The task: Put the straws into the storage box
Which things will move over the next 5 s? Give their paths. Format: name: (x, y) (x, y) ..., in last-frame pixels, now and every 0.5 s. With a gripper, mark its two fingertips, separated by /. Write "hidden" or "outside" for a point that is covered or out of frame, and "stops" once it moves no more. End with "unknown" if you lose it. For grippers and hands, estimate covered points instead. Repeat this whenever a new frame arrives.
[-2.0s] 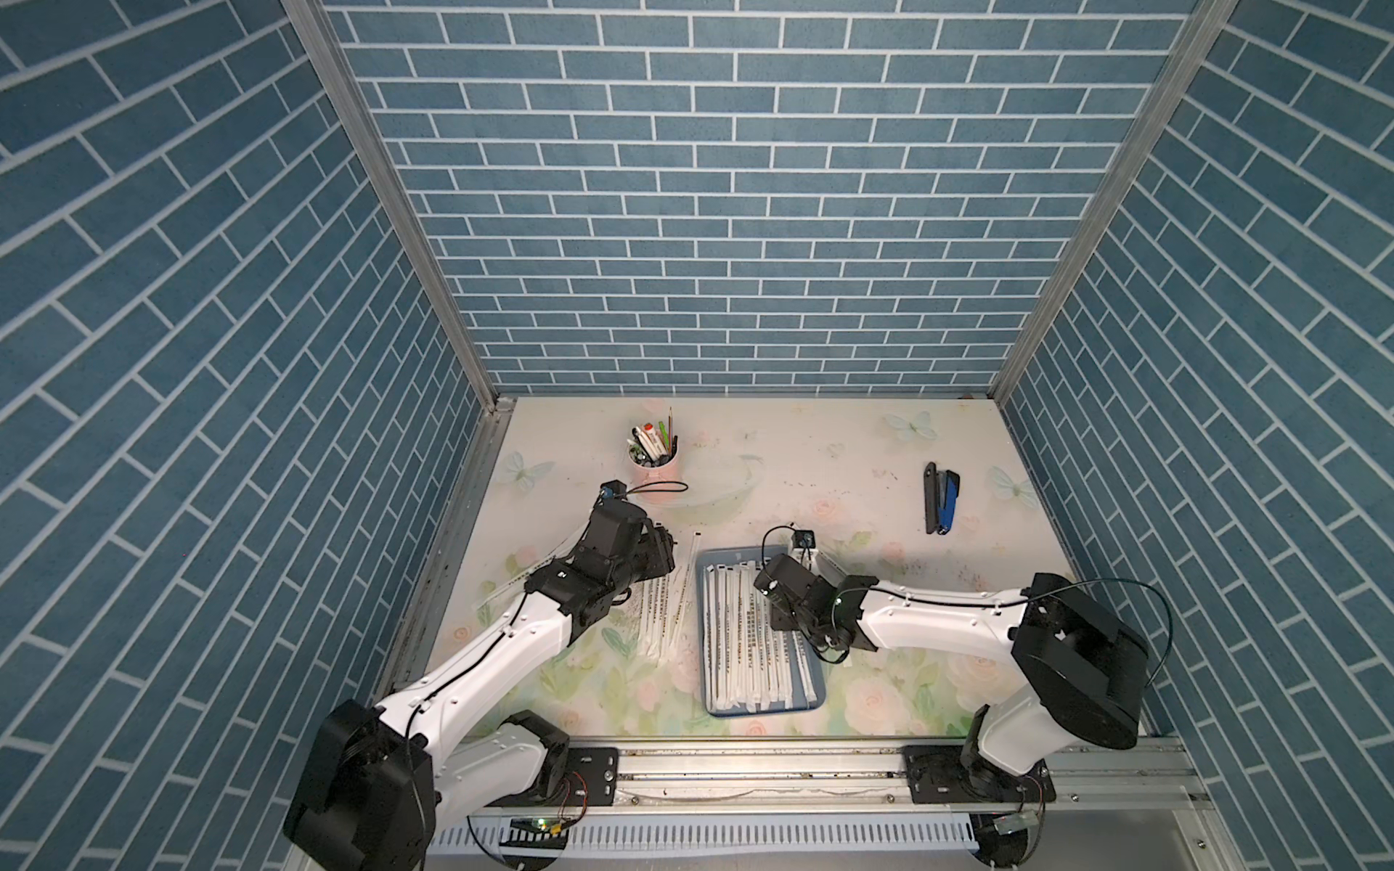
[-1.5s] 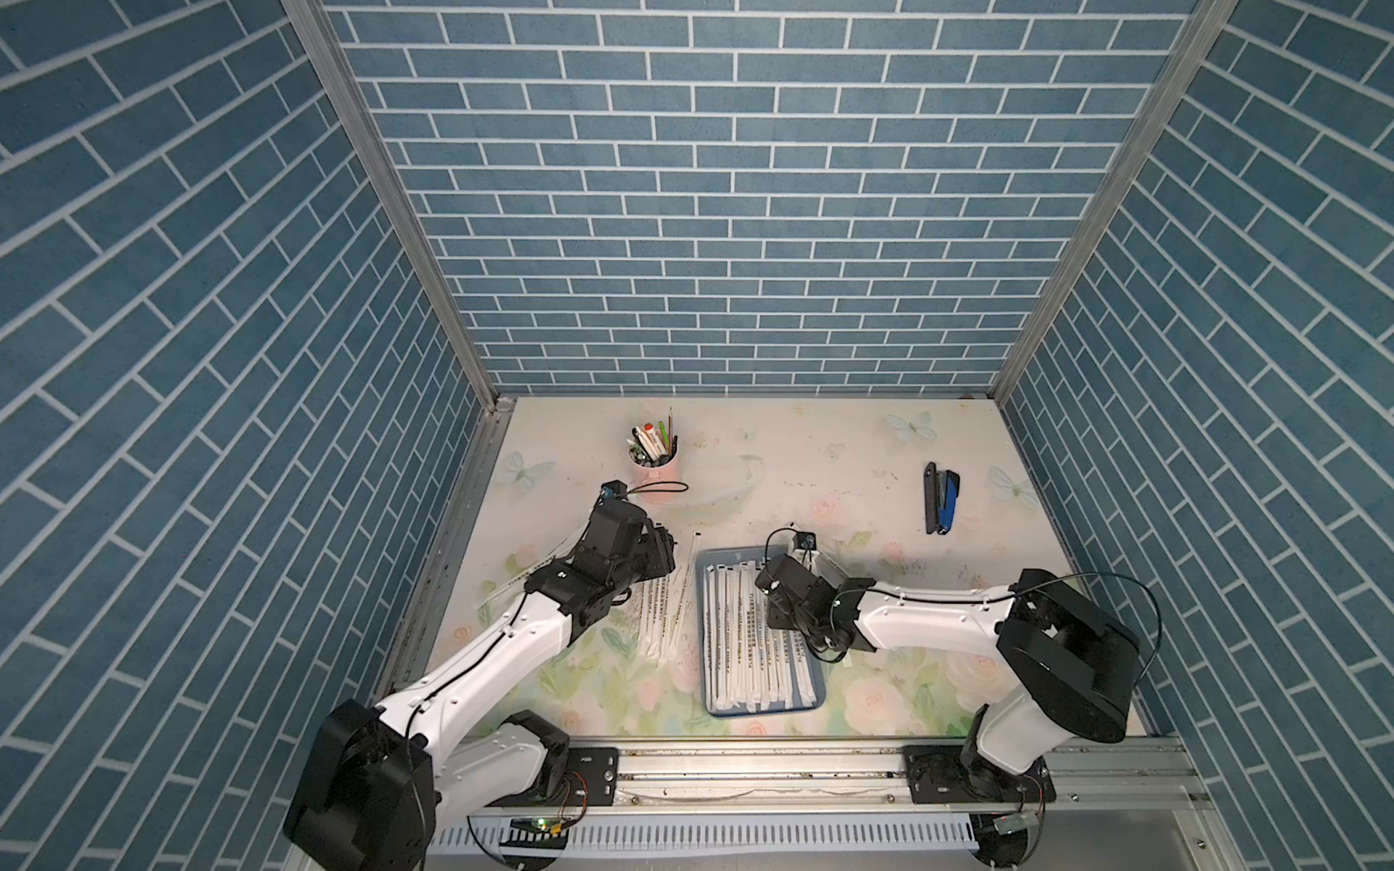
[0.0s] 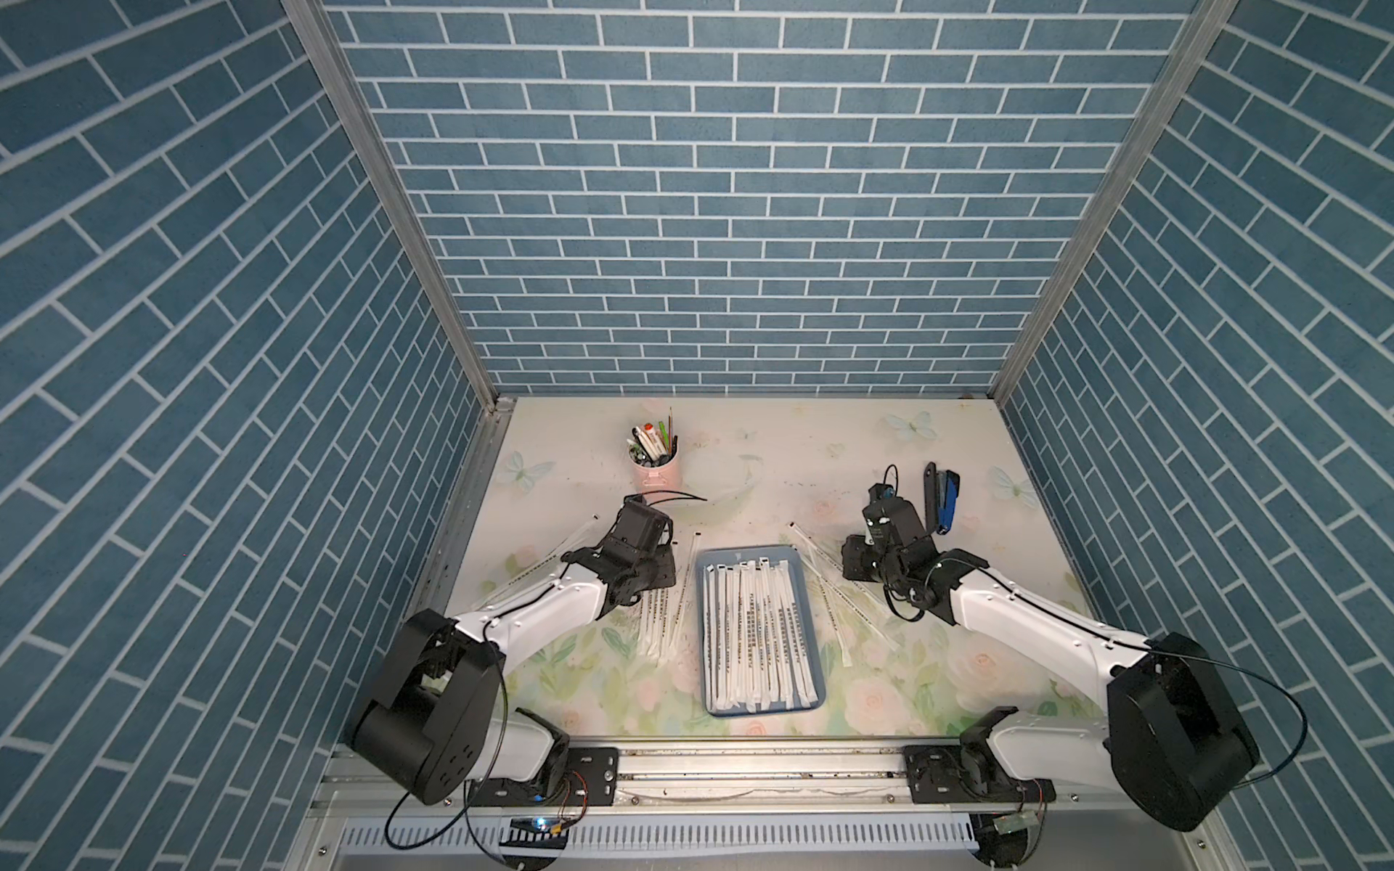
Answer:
paper-wrapped straw: (680, 601) (680, 601) (680, 601) (678, 600) (681, 591) (708, 603) (721, 625) stops
robot's left gripper: (652, 566)/(668, 564) (673, 583)/(686, 582) (682, 591)/(690, 591) (679, 593)/(681, 593) (670, 571)/(671, 571) (732, 582)/(734, 582) (721, 611)/(723, 610) (709, 623)/(711, 622) (704, 613)/(716, 611) (638, 522)/(682, 517) (654, 538)/(691, 538)

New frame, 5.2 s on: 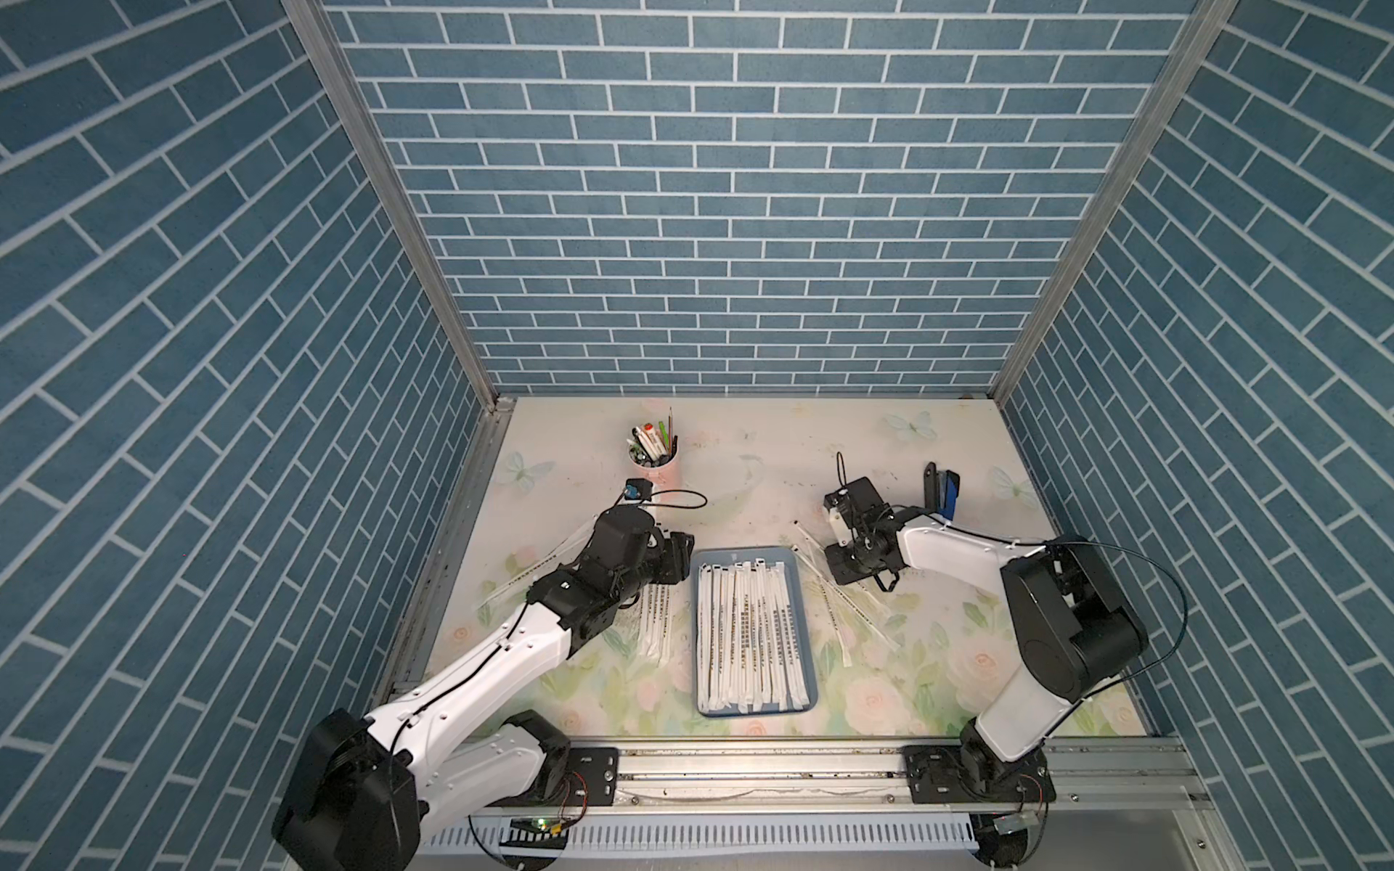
paper-wrapped straw: (839, 571) (840, 558) (802, 557) (745, 592) (747, 616) (728, 625) stops
robot's left gripper: (660, 539)/(693, 540) (691, 537)/(717, 540) (696, 530)/(713, 530) (687, 548)/(694, 546) (657, 568)/(683, 564) (655, 580)/(683, 575) (651, 574)/(679, 569) (628, 562)/(653, 557) (635, 573)/(648, 572) stops
robot's right gripper: (837, 569)/(844, 566) (840, 559)/(841, 558) (799, 560)/(800, 559) (747, 595)/(747, 595) (744, 613)/(745, 613) (721, 616)/(721, 616) (714, 632)/(719, 632) (714, 604)/(732, 604) (761, 564)/(778, 566) stops

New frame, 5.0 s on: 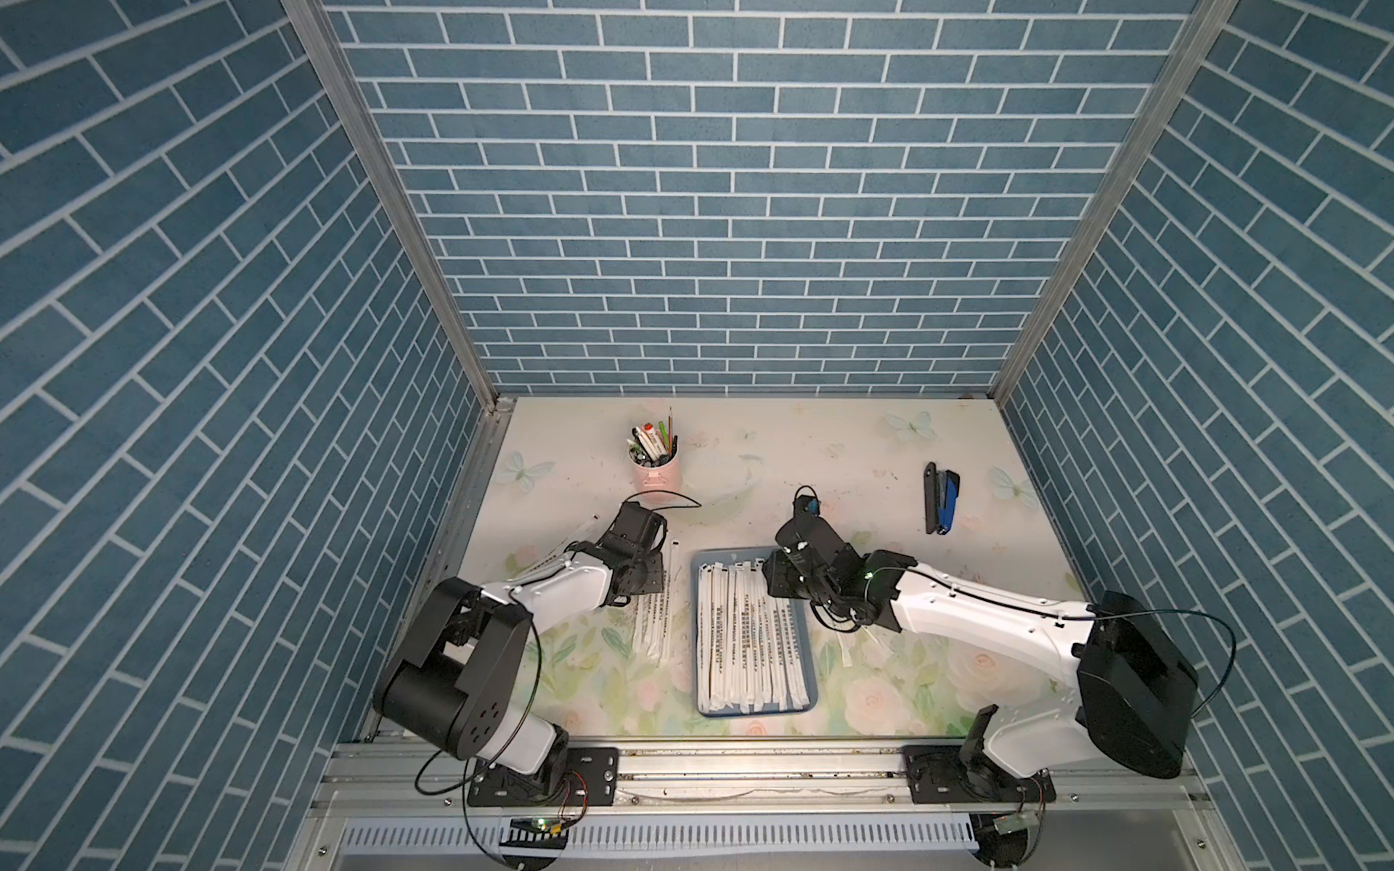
paper-wrapped straw: (645, 588) (698, 597) (735, 624) stops
paper-wrapped straw: (843, 597) (843, 597) (843, 597) (843, 597) (843, 597) (843, 597) (843, 597) (845, 593) (794, 595) (746, 621) (728, 629)
robot's left gripper: (642, 574)/(643, 574) (677, 547)/(678, 547) (728, 615)/(729, 615) (716, 620)/(717, 620) (710, 617)/(727, 616) (670, 545)/(709, 542) (651, 566)/(689, 565) (654, 564)/(691, 562) (645, 560)/(683, 556) (639, 558)/(677, 551) (636, 554)/(674, 547)
robot's right gripper: (764, 566)/(780, 568) (769, 563)/(786, 565) (774, 564)/(790, 566) (778, 569)/(794, 571) (792, 565)/(808, 567) (841, 584)/(859, 580) (839, 603)/(853, 599) (845, 603)/(847, 603) (804, 590)/(805, 590) (739, 615)/(739, 615) (718, 628)/(719, 628)

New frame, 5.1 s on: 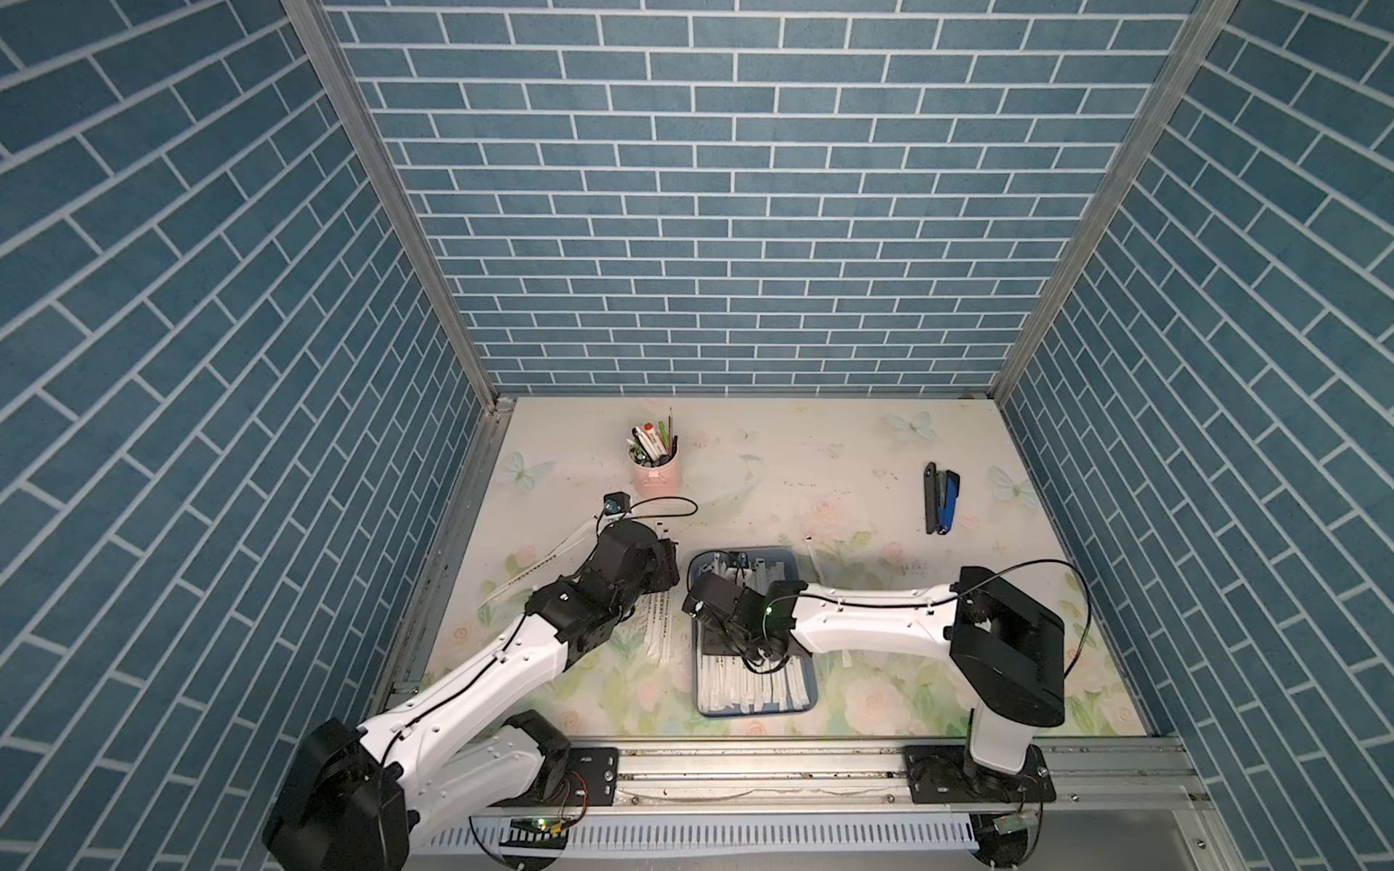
paper-wrapped straw: (654, 590) (654, 590) (654, 590) (654, 590) (653, 588) (648, 580) (660, 580) (733, 616) (752, 630) stops
robot's left gripper: (636, 553)/(674, 547) (634, 553)/(671, 546) (634, 565)/(656, 562) (641, 571)/(659, 569) (642, 572)/(656, 570) (646, 570)/(648, 570) (640, 539)/(642, 538) (740, 606)/(742, 606) (730, 622)/(731, 622) (722, 618)/(734, 617) (672, 559)/(713, 554)
robot's right gripper: (718, 632)/(718, 632) (716, 632)/(729, 633) (789, 547)/(804, 549) (804, 563)/(818, 563) (803, 560)/(816, 561) (804, 568)/(817, 569) (807, 565)/(820, 566) (821, 550)/(833, 552) (825, 558)/(838, 559) (823, 559)/(836, 561) (824, 589)/(841, 588)

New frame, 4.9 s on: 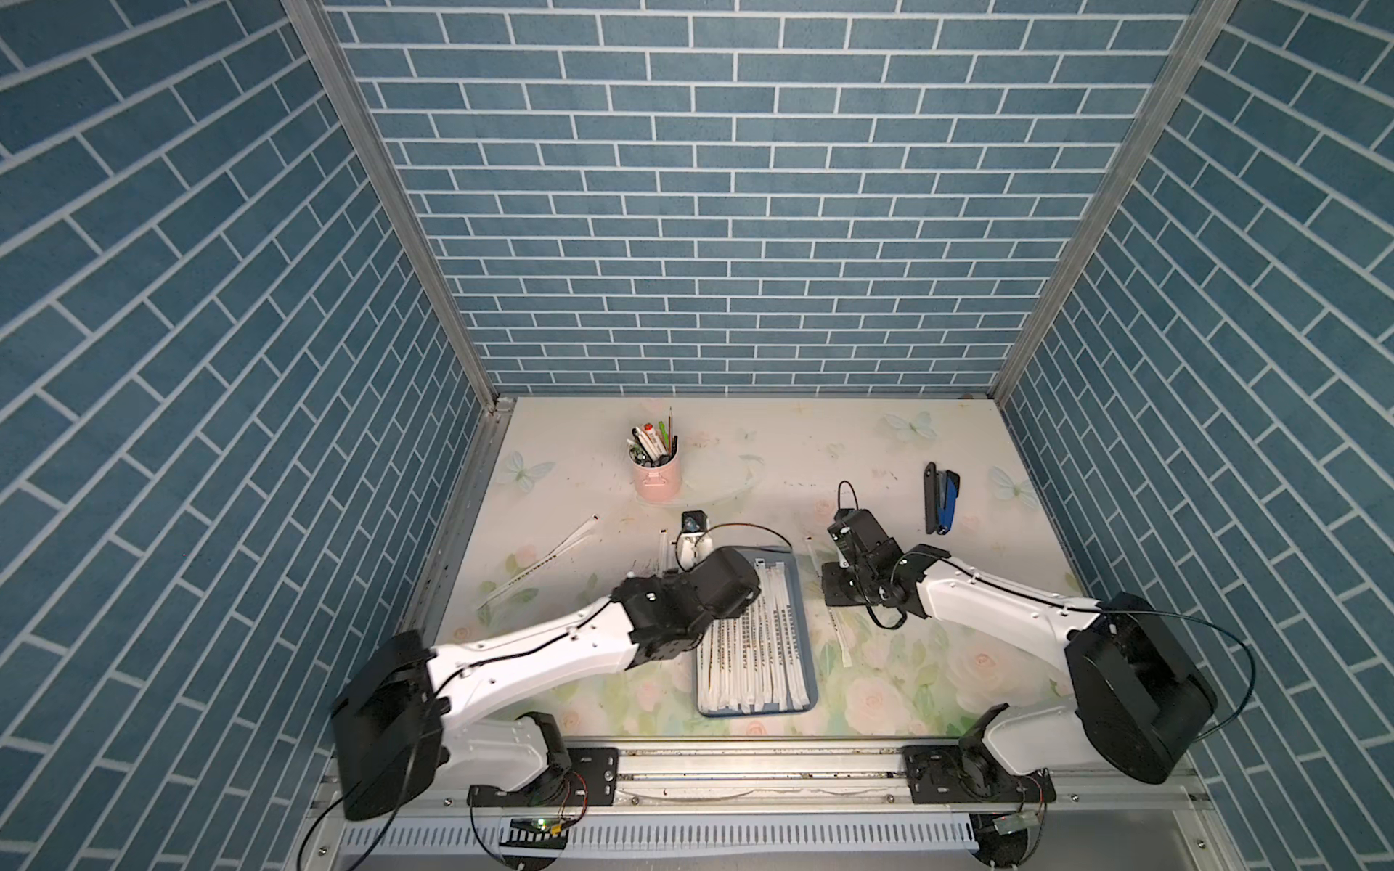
paper-wrapped straw: (828, 601) (828, 601) (828, 599) (780, 628) stops
robot's left gripper: (697, 576)/(736, 574) (628, 555)/(671, 549) (628, 556)/(671, 550) (610, 549)/(651, 539) (605, 555)/(644, 546) (622, 578)/(644, 575) (639, 575)/(657, 573) (644, 575)/(661, 574) stops
robot's right gripper: (824, 585)/(840, 584) (820, 588)/(830, 586) (818, 582)/(819, 582) (770, 609)/(771, 609) (783, 608)/(786, 608) (767, 596)/(785, 596) (784, 586)/(802, 587) stops

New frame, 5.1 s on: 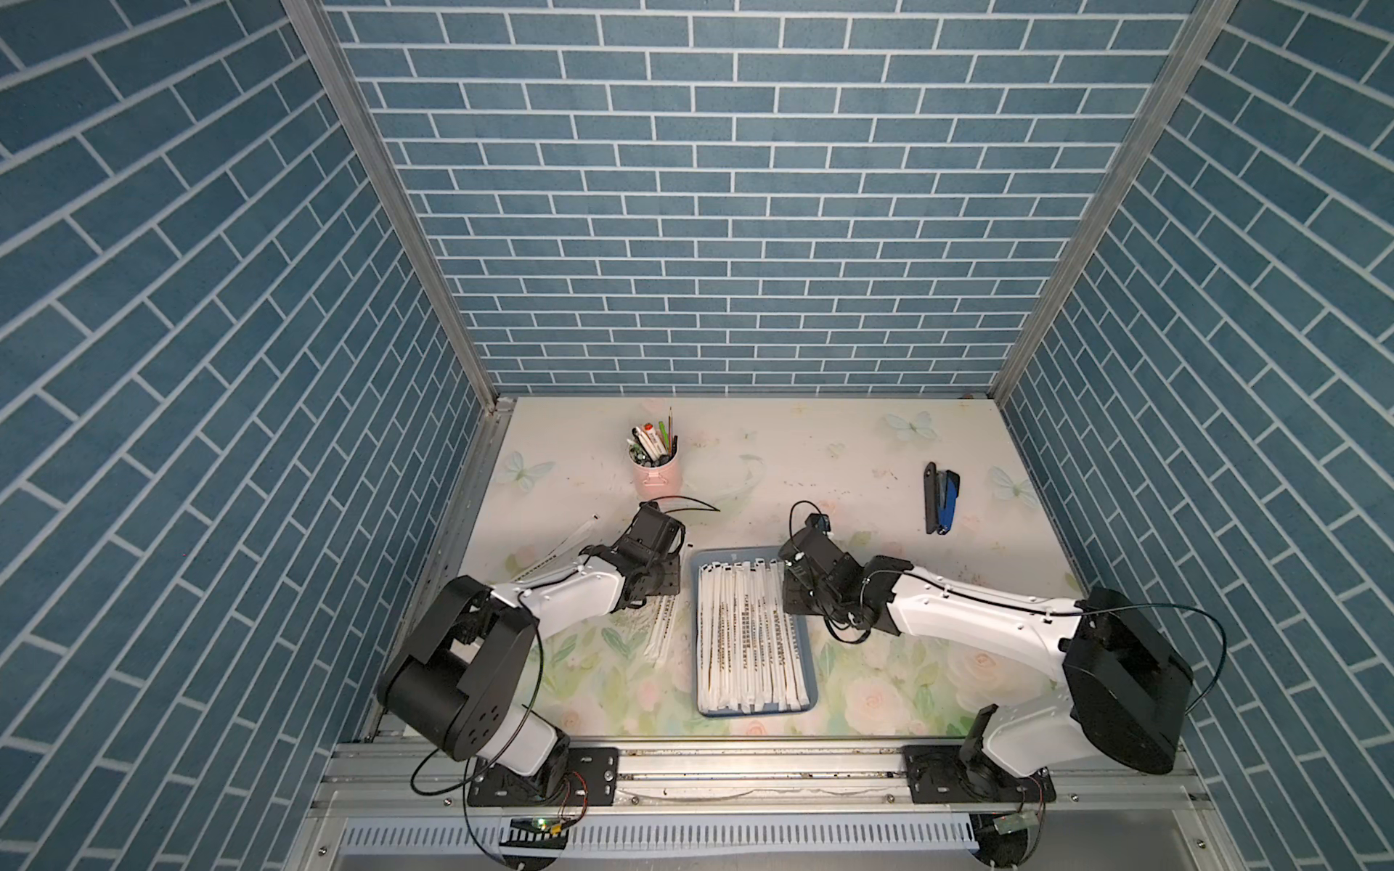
paper-wrapped straw: (666, 597) (665, 595) (683, 601) (714, 612) (740, 622) (748, 630) stops
robot's left gripper: (652, 573)/(671, 573) (655, 576)/(668, 577) (656, 578)/(658, 578) (661, 550)/(662, 550) (740, 606)/(742, 606) (737, 620)/(739, 620) (711, 577)/(743, 575) (655, 558)/(678, 559) (658, 571)/(676, 573) (664, 573)/(670, 574) (649, 554)/(651, 554)
robot's right gripper: (787, 587)/(803, 588) (787, 587)/(803, 588) (787, 587)/(803, 588) (793, 585)/(809, 586) (805, 570)/(821, 572) (806, 572)/(822, 574) (808, 571)/(823, 572) (823, 559)/(838, 560) stops

